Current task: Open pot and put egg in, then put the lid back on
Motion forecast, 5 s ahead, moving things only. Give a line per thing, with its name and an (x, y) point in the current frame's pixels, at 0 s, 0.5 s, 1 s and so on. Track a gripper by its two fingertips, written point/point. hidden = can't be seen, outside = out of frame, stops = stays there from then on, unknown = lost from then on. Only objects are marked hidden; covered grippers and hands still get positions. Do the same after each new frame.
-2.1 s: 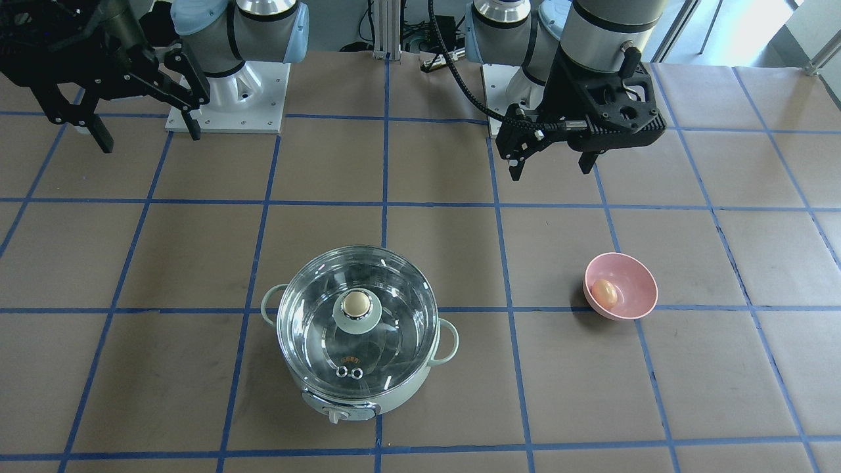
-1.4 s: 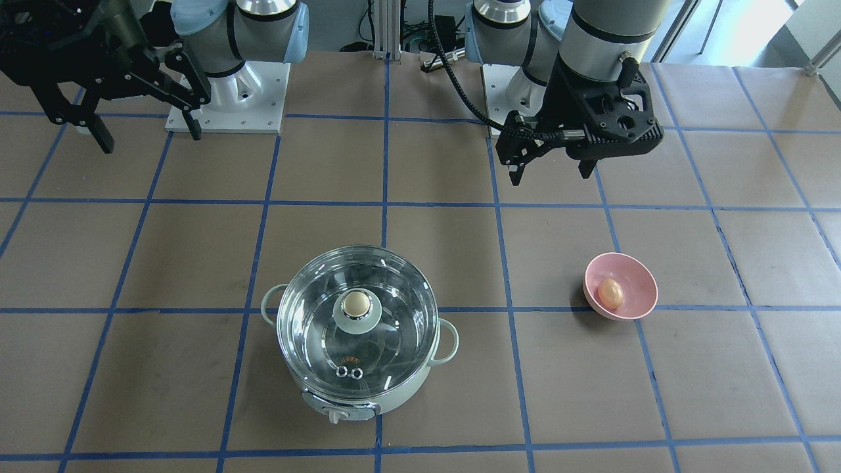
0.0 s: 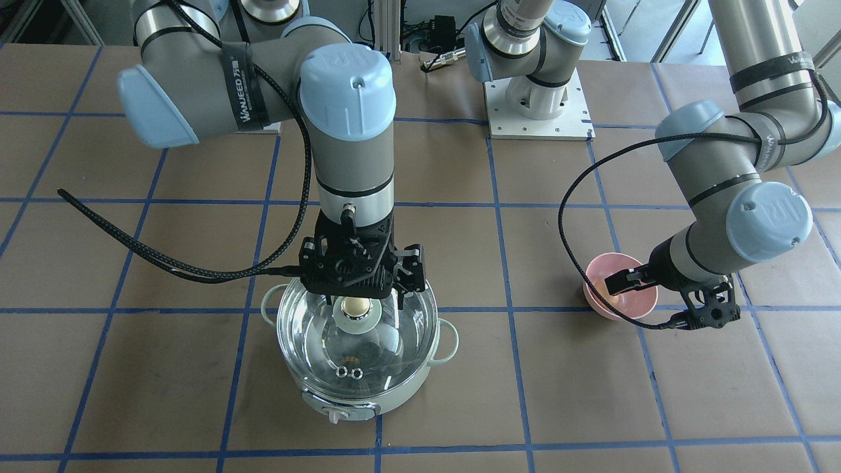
glass pot lid with knob: (357, 319) (357, 319) (360, 321) (340, 319) (258, 307) (185, 298) (132, 299) (95, 300) stops
robot's left gripper: (661, 279)/(614, 290) (651, 282)/(605, 288) (652, 283)/(606, 286) (649, 286)/(603, 288) (646, 289)/(602, 288) (639, 292)/(598, 289) (636, 294)/(595, 291) (629, 295)/(593, 292) (620, 295)/(598, 293) (623, 294)/(601, 292) (638, 272)/(614, 271)
robot's right gripper: (397, 307)/(334, 301) (385, 318)/(326, 308) (378, 317)/(335, 309) (374, 312)/(343, 307) (301, 294)/(265, 291) (191, 286)/(151, 286) (112, 287)/(71, 288) stops

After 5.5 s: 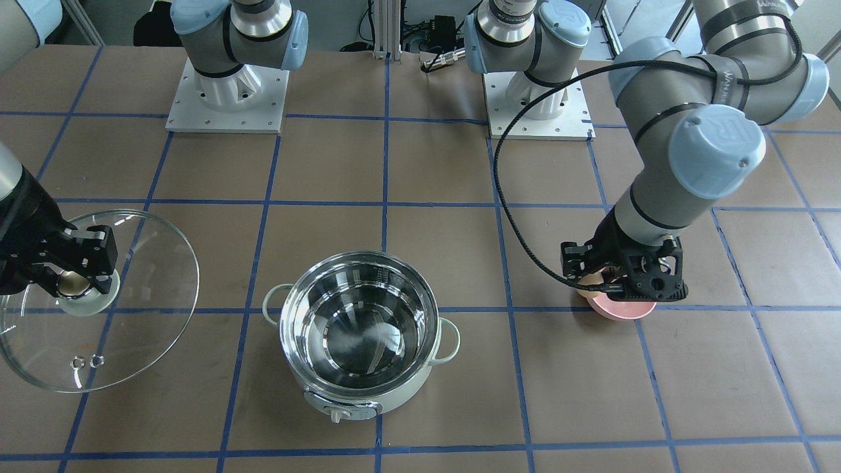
glass pot lid with knob: (97, 301) (97, 301) (97, 301) (97, 301) (97, 301) (101, 300) (106, 299) (132, 301) (210, 310) (288, 320) (349, 325)
brown egg: (591, 284) (469, 311) (388, 330) (359, 338) (362, 339) (365, 337) (368, 334) stops
robot's left gripper: (602, 279)/(575, 279) (480, 314)/(451, 311) (389, 334)/(361, 328) (374, 339)/(348, 332) (379, 336)/(354, 329) (380, 334)/(355, 328) (393, 322)/(342, 309) (436, 276)/(375, 265) (502, 205)/(440, 200) (541, 157)/(479, 157) (557, 139)/(494, 139)
robot's right gripper: (107, 290)/(66, 292) (107, 290)/(66, 292) (107, 290)/(66, 292) (106, 289)/(65, 292) (107, 289)/(66, 291) (106, 288)/(65, 291) (105, 287)/(64, 290) (141, 286)/(101, 287) (237, 293)/(199, 292) (326, 312)/(291, 308) (377, 318)/(345, 313)

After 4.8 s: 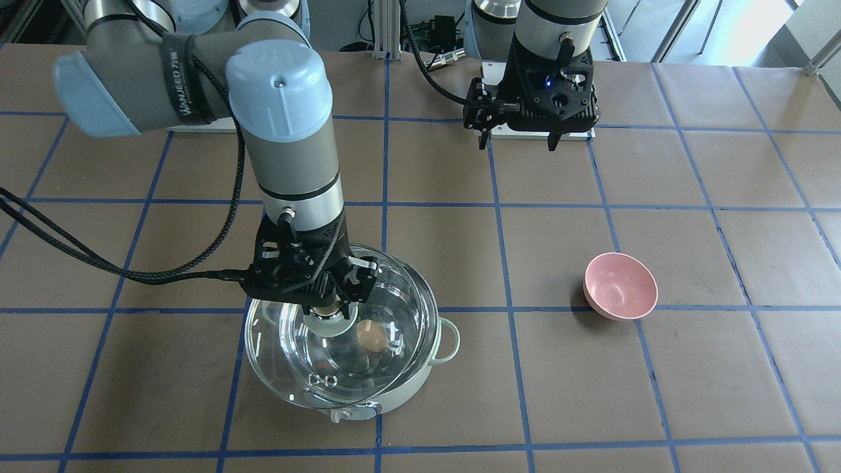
glass pot lid with knob: (342, 326) (364, 325) stops
robot's left gripper: (553, 140)/(490, 141) (560, 137)/(496, 138) (557, 146)/(495, 142) (568, 154)/(505, 147) (565, 155)/(502, 147) (564, 148)/(502, 141) stops
robot's right gripper: (368, 318)/(335, 313) (379, 316)/(348, 310) (378, 314)/(347, 308) (376, 314)/(346, 308) (376, 314)/(345, 308) (375, 314)/(345, 308) (376, 314)/(342, 307) (364, 312)/(303, 303) (267, 276)/(196, 273) (212, 196)/(134, 199) (207, 183)/(128, 187)

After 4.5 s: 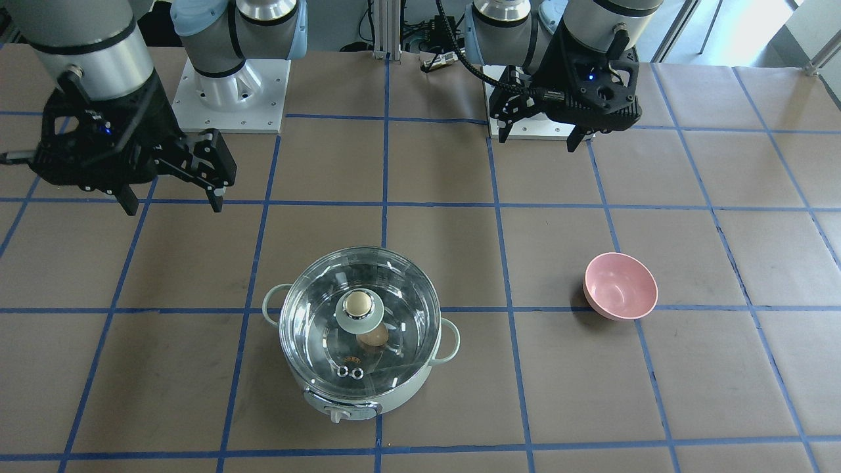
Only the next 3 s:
robot's left gripper: (565, 147)/(502, 140) (565, 147)/(503, 140) (566, 147)/(503, 140) (566, 147)/(504, 140) (568, 148)/(505, 140) (581, 150)/(515, 143) (586, 149)/(519, 143)
robot's right gripper: (214, 200)/(136, 203) (207, 183)/(129, 187) (195, 185)/(116, 189) (195, 187)/(116, 191) (193, 190)/(114, 194) stops

